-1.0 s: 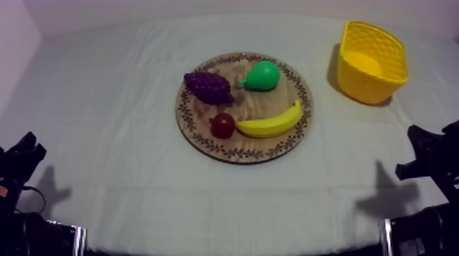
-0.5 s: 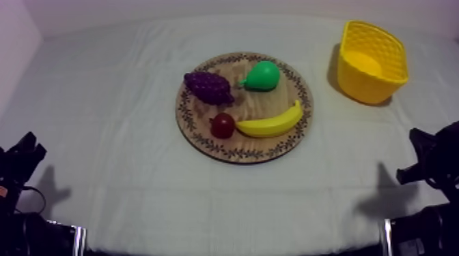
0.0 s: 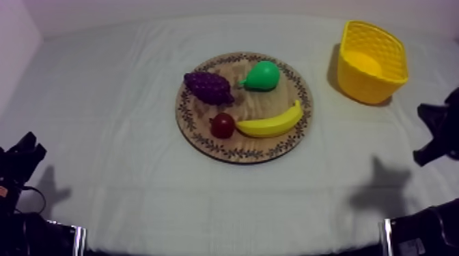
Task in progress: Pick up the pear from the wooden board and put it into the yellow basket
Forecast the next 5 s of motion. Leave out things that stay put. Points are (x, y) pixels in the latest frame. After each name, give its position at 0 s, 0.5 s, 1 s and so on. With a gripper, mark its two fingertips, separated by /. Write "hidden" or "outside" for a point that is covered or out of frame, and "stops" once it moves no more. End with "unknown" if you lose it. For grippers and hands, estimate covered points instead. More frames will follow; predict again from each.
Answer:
green toy pear: (263, 77) (263, 77) (263, 77) (263, 77) (263, 77) (263, 77) (263, 76) (263, 75) (272, 68) (315, 38) (374, 24)
right gripper: (417, 159)/(420, 109) (412, 65)/(399, 22) (364, 30)/(352, 12) (327, 45)/(298, 41) (335, 52)/(304, 52) (309, 64)/(283, 67) (283, 80)/(270, 75) (270, 88)/(263, 75) (280, 82)/(273, 68) (323, 55)/(318, 41) (380, 43)/(374, 30)

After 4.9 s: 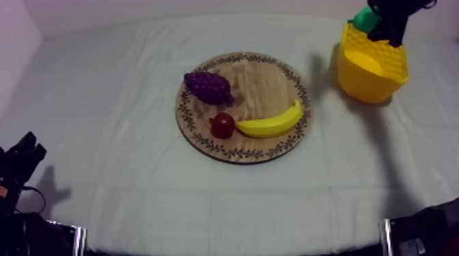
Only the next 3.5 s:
green toy pear: (371, 20) (386, 39) (372, 55) (367, 64) stops
right gripper: (377, 40)/(371, 27) (390, 54)/(384, 41) (376, 67)/(371, 55) (376, 67)/(375, 56) (389, 79)/(391, 72) (399, 134)/(408, 118) (403, 159)/(415, 135) (402, 165)/(417, 129)

